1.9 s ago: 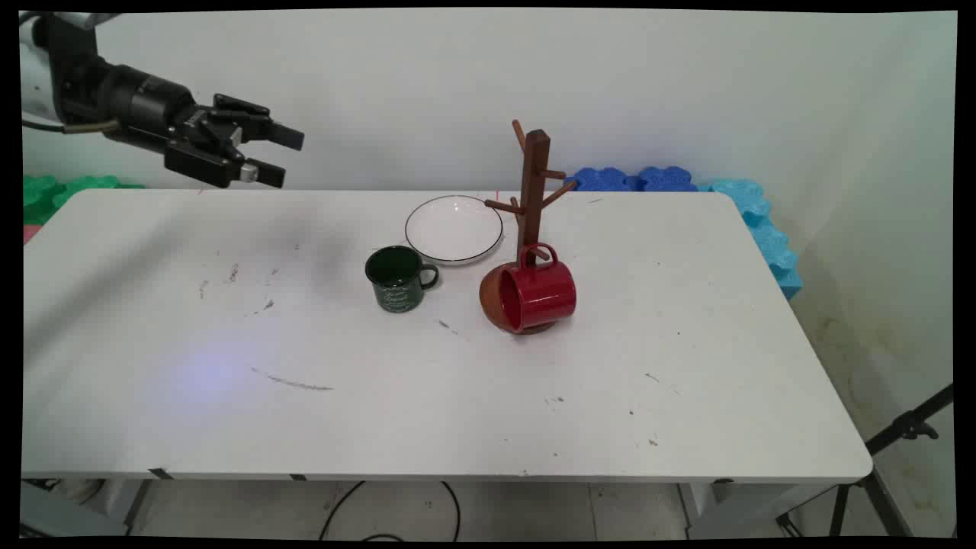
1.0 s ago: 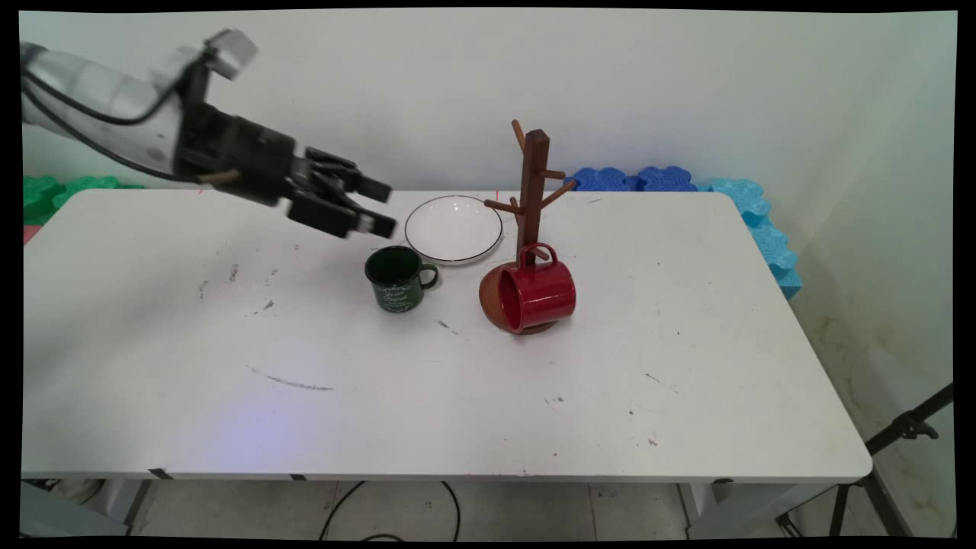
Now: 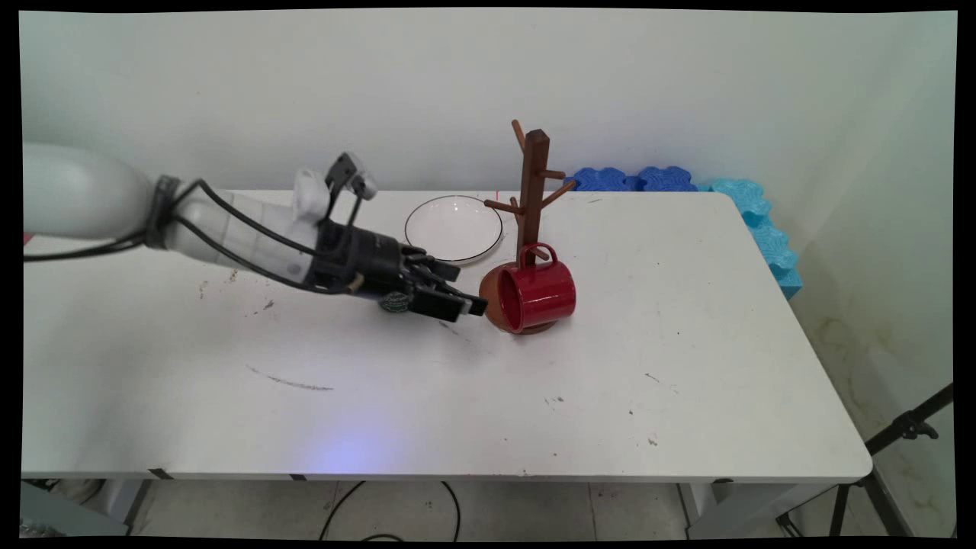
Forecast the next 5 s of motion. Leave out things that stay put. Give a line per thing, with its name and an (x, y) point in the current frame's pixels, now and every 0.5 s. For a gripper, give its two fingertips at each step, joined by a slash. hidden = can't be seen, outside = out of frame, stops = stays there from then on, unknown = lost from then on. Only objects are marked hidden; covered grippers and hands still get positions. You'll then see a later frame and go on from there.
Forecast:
robot gripper: (486, 307)/(459, 273) (506, 317)/(475, 287) (526, 320)/(493, 291) (548, 320)/(515, 293) (559, 321)/(527, 294) (564, 317)/(541, 297) (564, 310)/(555, 300) (565, 305)/(560, 299) (572, 310)/(567, 304) (579, 316)/(573, 310) (564, 331)/(559, 324)

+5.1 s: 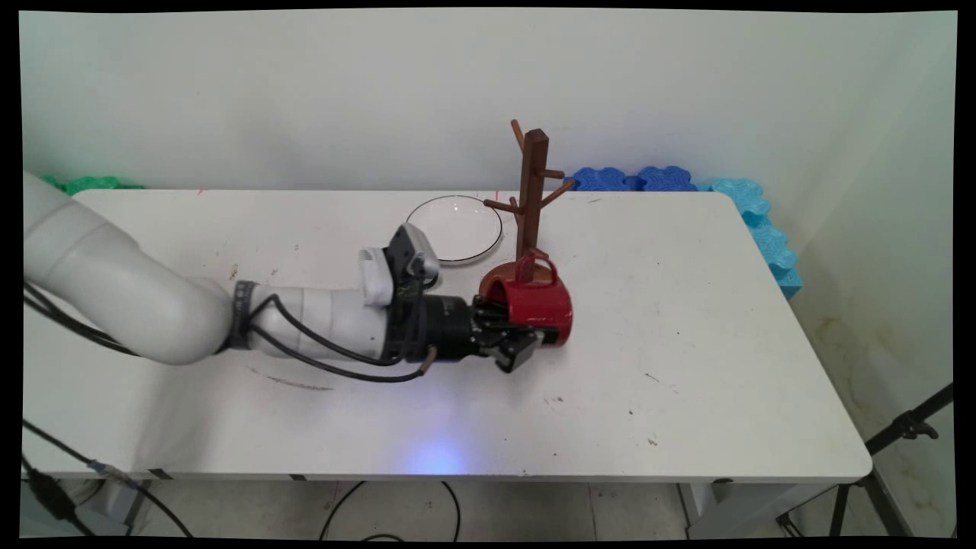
red mug: (532, 308) (502, 302) (469, 290) (450, 284) (400, 261) (347, 243) (330, 251) (330, 269) (339, 287) (357, 305) (368, 314)
robot gripper: (557, 335)/(552, 328) (525, 334)/(522, 326) (491, 324)/(490, 316) (464, 324)/(465, 317) (404, 305)/(406, 297) (346, 285)/(349, 278) (326, 291)/(329, 285) (324, 309)/(327, 302) (332, 328)/(335, 320) (348, 343)/(351, 336) (359, 351)/(361, 344)

